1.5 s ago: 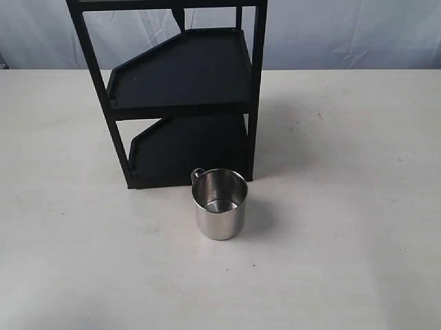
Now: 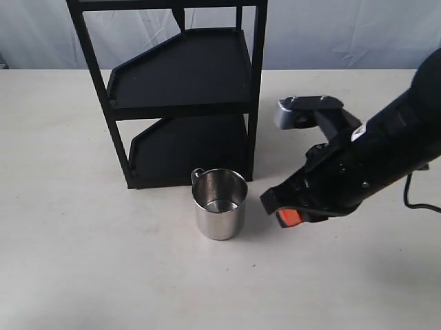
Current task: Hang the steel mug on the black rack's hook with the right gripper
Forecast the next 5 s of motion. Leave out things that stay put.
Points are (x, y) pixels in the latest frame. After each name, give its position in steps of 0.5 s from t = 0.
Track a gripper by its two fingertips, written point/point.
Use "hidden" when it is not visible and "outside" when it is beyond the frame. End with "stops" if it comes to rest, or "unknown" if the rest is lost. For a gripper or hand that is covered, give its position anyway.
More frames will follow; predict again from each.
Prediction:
steel mug: (219, 204) (219, 204) (206, 199) (191, 194) (183, 160) (188, 85) (199, 82) stops
robot's right gripper: (281, 219)/(284, 218) (232, 193)/(270, 190) (233, 197)/(264, 195) (248, 217)/(249, 217) (184, 118)/(186, 119) (214, 88)/(215, 89) (234, 96)/(235, 97) (236, 93)/(246, 101) (229, 79)/(256, 105) (260, 67)/(276, 77) (264, 120)/(264, 120)

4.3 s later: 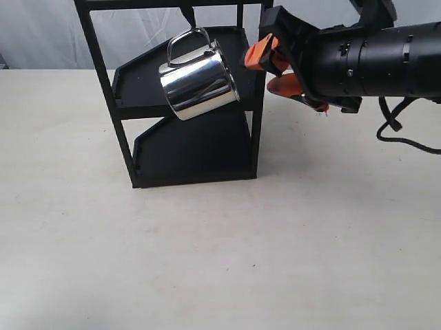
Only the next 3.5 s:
robot's right gripper: (244, 59)/(274, 85) (261, 115)/(261, 115) (291, 102)/(291, 102) outside (437, 178)/(437, 178) (430, 191)/(430, 191) outside outside

